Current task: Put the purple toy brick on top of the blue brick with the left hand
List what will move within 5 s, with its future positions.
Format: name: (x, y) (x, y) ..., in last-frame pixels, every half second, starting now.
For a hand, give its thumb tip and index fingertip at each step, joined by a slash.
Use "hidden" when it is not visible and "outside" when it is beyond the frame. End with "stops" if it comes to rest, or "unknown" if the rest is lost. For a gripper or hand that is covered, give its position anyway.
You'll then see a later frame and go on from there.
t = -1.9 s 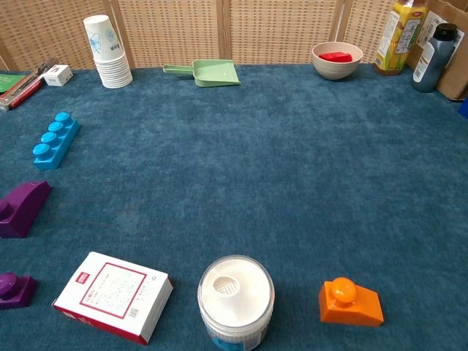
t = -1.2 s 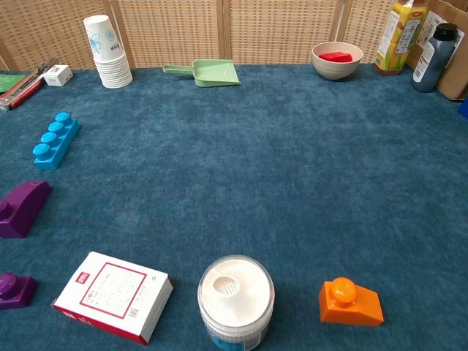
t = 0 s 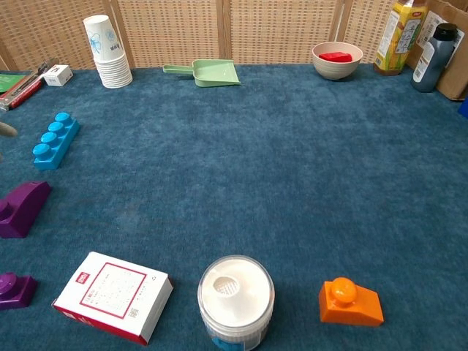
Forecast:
purple sloped toy brick: (20, 209) (20, 209) (22, 210) (20, 202) (7, 181) hidden (6, 151) (30, 149) (69, 146) (50, 124) (59, 127)
light blue four-stud toy brick: (57, 142) (57, 142) (57, 142) (57, 142) (57, 142) (57, 142) (57, 142) (63, 141) (78, 138) stops
left robot hand: (0, 196)/(1, 159) (0, 211)/(39, 176) (0, 222)/(54, 195) (4, 215)/(31, 195) (0, 186)/(13, 169) (0, 168)/(2, 150) (0, 162)/(10, 145) (22, 160)/(38, 142) (61, 155)/(76, 136) (42, 133)/(58, 115) (51, 136)/(67, 119)

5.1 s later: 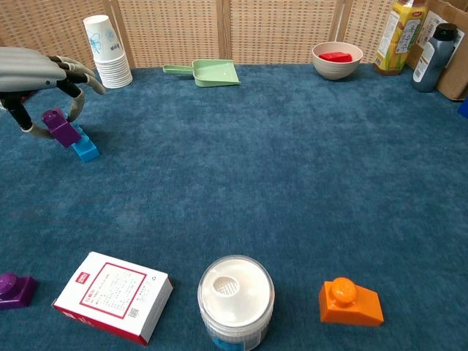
purple sloped toy brick: (61, 127) (66, 131) (73, 129) (74, 129) (75, 129) (73, 129) (72, 132) stops
left robot hand: (53, 136)/(69, 120) (58, 140)/(73, 123) (65, 137)/(80, 121) (66, 138)/(82, 122) (66, 137)/(83, 122) (65, 137)/(82, 123) (65, 140)/(82, 126) (67, 143)/(84, 127) (68, 144)/(85, 129) (67, 145)/(84, 129) (67, 141)/(99, 118)

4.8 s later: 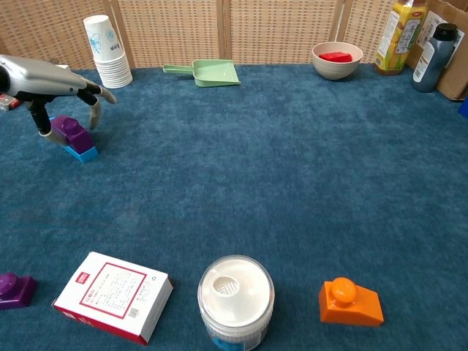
left robot hand: (67, 143)/(92, 128) (67, 137)/(110, 104) (75, 108)/(106, 70) (82, 95)/(107, 70) (90, 87)/(109, 73) (102, 95)/(116, 85) (109, 100)/(120, 91) (107, 102)/(116, 95) (107, 105)/(113, 100) (108, 104)/(113, 98) (101, 79)/(108, 74)

